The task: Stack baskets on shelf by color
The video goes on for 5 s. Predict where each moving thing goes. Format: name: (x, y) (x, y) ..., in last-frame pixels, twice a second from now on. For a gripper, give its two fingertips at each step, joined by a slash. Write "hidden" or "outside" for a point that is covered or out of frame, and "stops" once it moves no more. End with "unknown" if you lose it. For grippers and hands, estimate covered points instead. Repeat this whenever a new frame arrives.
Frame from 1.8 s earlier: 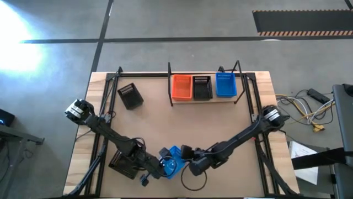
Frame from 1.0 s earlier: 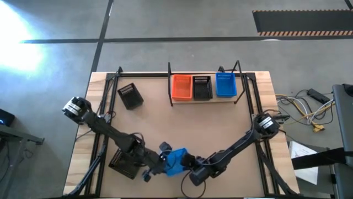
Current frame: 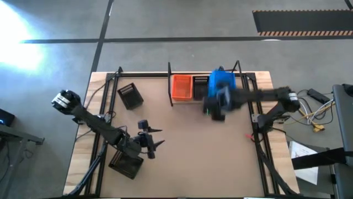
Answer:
blue plastic basket: (220, 83) (226, 77) (227, 80) (228, 82) (227, 85) stops
black plastic basket: (130, 96) (130, 96) (130, 96) (130, 96) (130, 96) (130, 96) (130, 96) (130, 96) (130, 95) (136, 106) (159, 137)
robot's left gripper: (163, 131)/(165, 140) (165, 134)/(168, 143) (166, 135)/(168, 143) (166, 135)/(168, 143) (166, 135)/(168, 144) (166, 136)/(168, 144) (159, 129)/(162, 137) (135, 110)/(141, 116) (133, 102)/(137, 107) (145, 117)/(145, 117) (151, 154)/(151, 154)
robot's right gripper: (215, 101)/(215, 101) (221, 87)/(221, 87) (222, 91)/(222, 91) (223, 93)/(223, 93) (223, 95)/(223, 92) (219, 95)/(220, 92) (195, 129)/(195, 128) (196, 149)/(196, 148) (192, 155)/(192, 155) (196, 162)/(196, 162) (195, 159)/(195, 159)

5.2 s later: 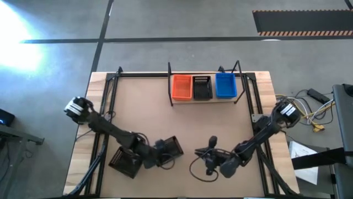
black plastic basket: (169, 150) (178, 153) (180, 155) (181, 158) (183, 150) (192, 129) (201, 88) (202, 84) (203, 87) stops
black plastic basket: (126, 163) (136, 160) stops
robot's left gripper: (157, 159)/(157, 159) (168, 161)/(168, 161) (170, 159)/(170, 159) (175, 158)/(173, 159) (179, 147)/(176, 150) (169, 127)/(169, 131) (170, 132)/(171, 137) (170, 133)/(170, 137) (169, 133)/(170, 137) (169, 132)/(169, 137) (155, 143)/(154, 148)
robot's right gripper: (194, 153)/(195, 151) (189, 151)/(187, 148) (189, 154)/(188, 154) (191, 159)/(191, 159) (189, 159)/(189, 159) (194, 151)/(194, 151) (200, 102)/(200, 102) (201, 95)/(201, 95) (204, 96)/(204, 93) (198, 104)/(198, 101) (194, 143)/(194, 142)

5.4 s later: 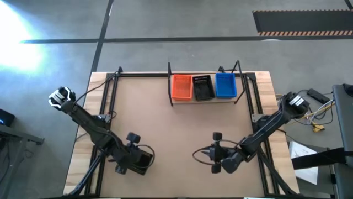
black plastic basket: (136, 160) (146, 159) (158, 159) (170, 159) (173, 158) (174, 159) (180, 159) (189, 153) (200, 129) (206, 99) (204, 91)
robot's left gripper: (139, 156)/(138, 161) (142, 148)/(139, 155) (147, 150)/(147, 150) (175, 149)/(175, 149) (180, 149)/(180, 149) (178, 152)/(178, 152) (186, 154)/(186, 154) (195, 148)/(190, 154) (172, 138)/(170, 147) (169, 138)/(168, 147) (169, 139)/(168, 147)
robot's right gripper: (200, 151)/(200, 150) (199, 152)/(199, 151) (192, 160)/(192, 159) (188, 170)/(186, 166) (185, 169)/(183, 166) (188, 165)/(187, 163) (187, 169)/(186, 167) (188, 168)/(188, 168) (202, 148)/(202, 148) (207, 100)/(207, 100) (204, 94)/(204, 94)

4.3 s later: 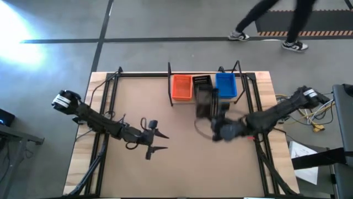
black plastic basket: (207, 103) (205, 94) (202, 86) stops
robot's right gripper: (206, 117)/(206, 117) (205, 93)/(205, 93) (204, 95)/(204, 95) (204, 94)/(204, 92) (202, 99)/(202, 94) (201, 97)/(201, 96) (201, 97)/(201, 96) (202, 96)/(202, 93) (206, 99)/(207, 95) (212, 129)/(212, 128) (224, 122)/(224, 122)

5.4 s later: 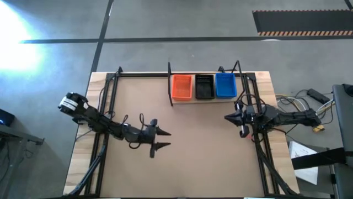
robot's left gripper: (171, 136)/(171, 143) (153, 117)/(153, 123) (142, 113)/(142, 119) (141, 111)/(141, 117) stops

